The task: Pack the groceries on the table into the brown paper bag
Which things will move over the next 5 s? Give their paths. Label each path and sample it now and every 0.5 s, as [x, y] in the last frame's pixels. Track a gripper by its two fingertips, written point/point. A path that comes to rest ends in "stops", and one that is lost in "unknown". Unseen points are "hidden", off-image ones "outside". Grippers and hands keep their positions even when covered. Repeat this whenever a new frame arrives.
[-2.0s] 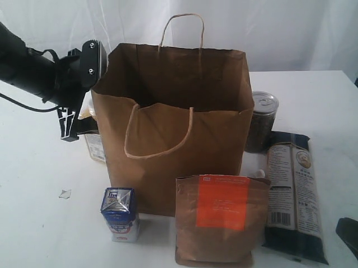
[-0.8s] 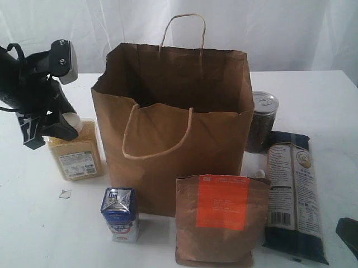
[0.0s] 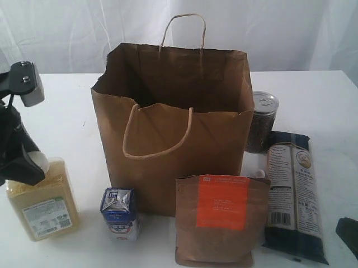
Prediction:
yellow grain bottle with white cap: [42, 198] [40, 213] [41, 215] [42, 217] [42, 217] [37, 196] [14, 80] [35, 15] [99, 10] [155, 25] [182, 50]
robot's left gripper: [29, 131]/[41, 154] [20, 150]/[36, 174] [11, 150]/[34, 179] [10, 152]/[32, 181] [19, 159]/[40, 186] [18, 161]/[36, 189] outside outside outside outside outside

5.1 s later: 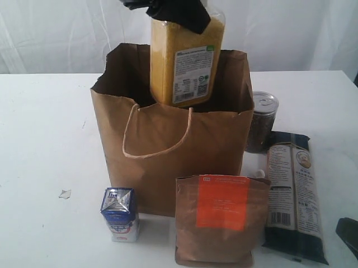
yellow grain bottle with white cap: [186, 56] [208, 57] [206, 83] [204, 96] [201, 118] hidden hidden hidden hidden hidden hidden
robot's left gripper: outside outside [192, 4]/[230, 8] [188, 24]/[225, 25] [191, 43]/[228, 46] [190, 49]/[231, 52] [186, 37]/[232, 35] outside outside outside outside/[47, 190]

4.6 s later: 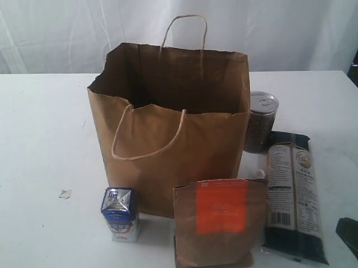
robot's left gripper: outside [11, 202]/[57, 199] [29, 197]/[58, 195] [55, 167]/[57, 167] [58, 131]/[60, 130] outside outside outside outside outside/[1, 246] [1, 245]/[2, 247]

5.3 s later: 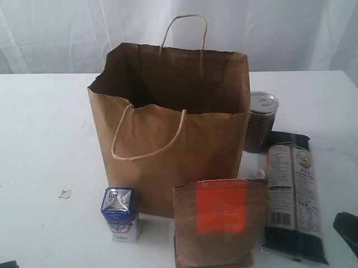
dark can with silver lid: [260, 122] [260, 122] [260, 122] [260, 122] [260, 122] [260, 122] [260, 122] [259, 122] [259, 122] [278, 91] [313, 25]
robot's right gripper: [338, 221]/[338, 221] outside [340, 68]/outside [267, 112]/[309, 69] [282, 71]/[331, 71] [262, 81]/[304, 86] [252, 88]/[295, 91] [239, 108]/[280, 105] [242, 111]/[275, 107] [259, 82]/[296, 78] outside

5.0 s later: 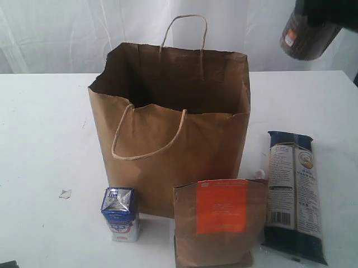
dark can with silver lid: [313, 25] [275, 12] [221, 27] [195, 57] [182, 84] [166, 96] [166, 95] [168, 99] [172, 112] hidden hidden
robot's right gripper: outside outside outside [166, 33]/[216, 18] [156, 65]/[201, 49] [140, 78]/[183, 62] [136, 76]/[179, 60] [158, 71]/[203, 55] [168, 83]/[213, 66] [163, 78]/[218, 59] [179, 58]/[238, 41]

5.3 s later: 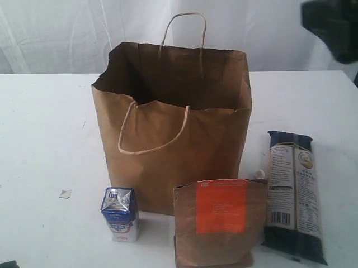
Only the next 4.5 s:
brown pouch with orange label: [219, 223] [219, 223] [219, 223] [218, 225] [217, 229] [216, 233] [236, 231] [278, 189] [305, 100] [294, 33]
robot's right gripper: [308, 15]/outside [323, 213]/outside [269, 218]/[291, 156] [238, 205]/[256, 147] [224, 233]/[237, 192] [223, 244]/[231, 206] [227, 223]/[228, 219] [308, 210]/[309, 209] [345, 74]/[346, 72] outside

